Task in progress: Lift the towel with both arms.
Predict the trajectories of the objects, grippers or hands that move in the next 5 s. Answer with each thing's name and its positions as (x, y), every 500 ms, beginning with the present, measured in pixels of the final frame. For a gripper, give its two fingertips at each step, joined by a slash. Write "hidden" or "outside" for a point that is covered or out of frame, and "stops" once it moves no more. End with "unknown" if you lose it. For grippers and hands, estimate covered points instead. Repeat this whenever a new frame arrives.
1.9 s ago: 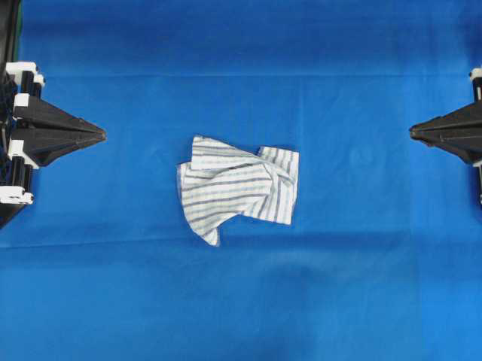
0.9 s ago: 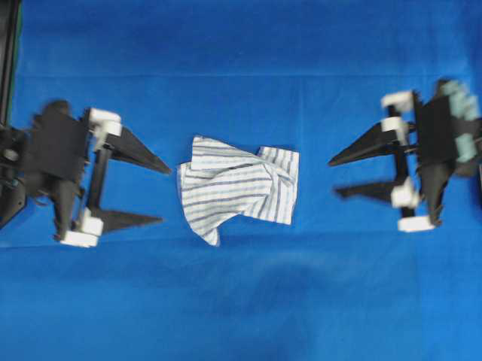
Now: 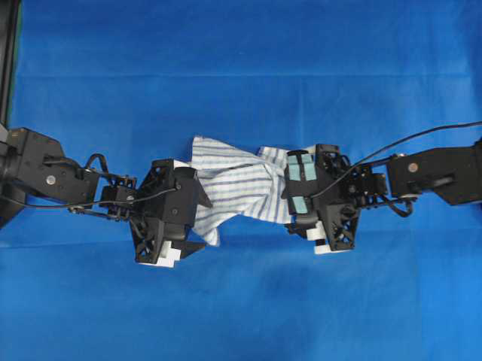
blue-striped white towel: (237, 186) (237, 184) (244, 175) (256, 161) (267, 148) (262, 147) (259, 172) (258, 192) stops
robot's left gripper: (216, 203)/(207, 251) (217, 206)/(213, 231) (213, 210)/(213, 215) (205, 176)/(204, 182) (182, 133)/(181, 140) (184, 135)/(184, 142) (189, 103)/(184, 174) (205, 153)/(198, 215) (226, 183)/(221, 235) (225, 194)/(220, 240) (220, 213)/(219, 218)
robot's right gripper: (288, 233)/(283, 188) (282, 232)/(278, 194) (281, 209)/(280, 193) (306, 170)/(304, 149) (342, 130)/(341, 103) (333, 135)/(331, 108) (330, 162)/(326, 85) (314, 210)/(307, 147) (301, 251)/(291, 201) (301, 256)/(292, 210) (297, 230)/(294, 213)

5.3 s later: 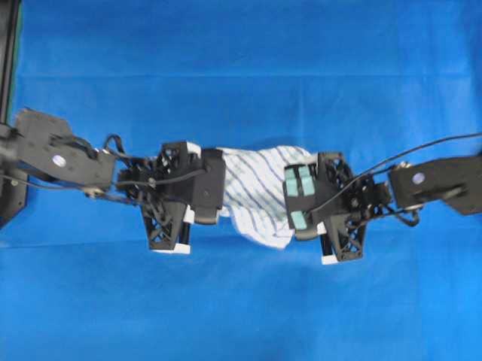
blue-striped white towel: (254, 192) (258, 190) (270, 138) (268, 137) (258, 154) (246, 179) (247, 179) (247, 179) (250, 179) (252, 178) (239, 169)
robot's left gripper: (221, 210)/(221, 214) (206, 182)/(205, 187) (185, 124)/(184, 130) (180, 118)/(180, 124) (190, 111)/(188, 132) (191, 90)/(184, 162) (212, 159)/(203, 216) (225, 183)/(218, 230) (226, 191)/(221, 232) (213, 206)/(212, 210) (208, 179)/(208, 184)
robot's right gripper: (295, 228)/(292, 210) (302, 183)/(300, 160) (329, 121)/(329, 91) (336, 114)/(337, 83) (331, 137)/(333, 68) (328, 147)/(330, 68) (313, 203)/(311, 144) (311, 238)/(307, 188) (309, 243)/(307, 198) (308, 225)/(307, 209) (316, 190)/(316, 172)

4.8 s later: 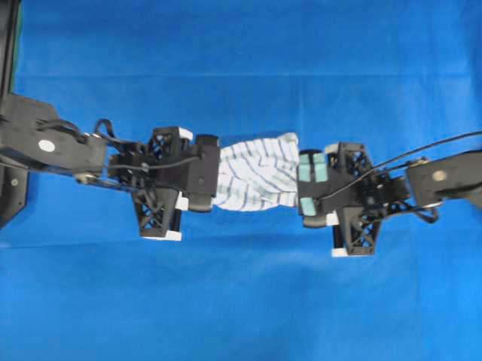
blue-striped white towel: (249, 178) (224, 156) (229, 105) (242, 112) (250, 144) (255, 165) (255, 165) (255, 165) (255, 165) (257, 146) (261, 121)
robot's left gripper: (212, 196)/(211, 200) (196, 138)/(196, 144) (178, 74)/(178, 81) (173, 68)/(172, 76) (178, 33)/(176, 113) (184, 66)/(178, 145) (206, 127)/(201, 186) (228, 156)/(224, 204) (231, 163)/(230, 198) (224, 175)/(223, 180) (211, 144)/(211, 150)
robot's right gripper: (309, 217)/(308, 201) (333, 133)/(336, 111) (355, 68)/(360, 38) (362, 67)/(367, 37) (356, 97)/(369, 18) (338, 118)/(351, 36) (316, 175)/(323, 115) (307, 210)/(309, 161) (305, 217)/(306, 172) (303, 199)/(304, 183) (315, 148)/(319, 128)

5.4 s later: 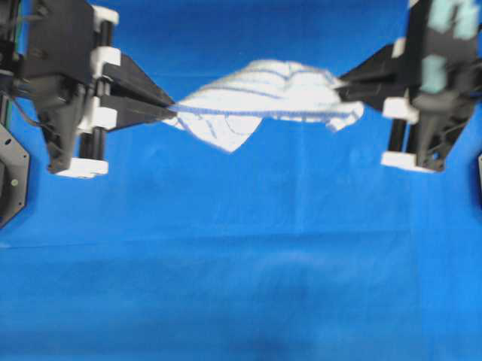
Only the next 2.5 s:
blue-striped white towel: (264, 100) (265, 92) (265, 128) (266, 186) stops
robot's left gripper: (178, 107)/(177, 114) (168, 89)/(167, 97) (170, 74)/(167, 109) (174, 52)/(168, 135) (199, 117)/(192, 183) (215, 157)/(207, 213)
robot's right gripper: (343, 93)/(349, 67) (361, 80)/(367, 51) (353, 99)/(365, 39) (346, 111)/(363, 28) (325, 155)/(335, 87) (319, 205)/(320, 149)

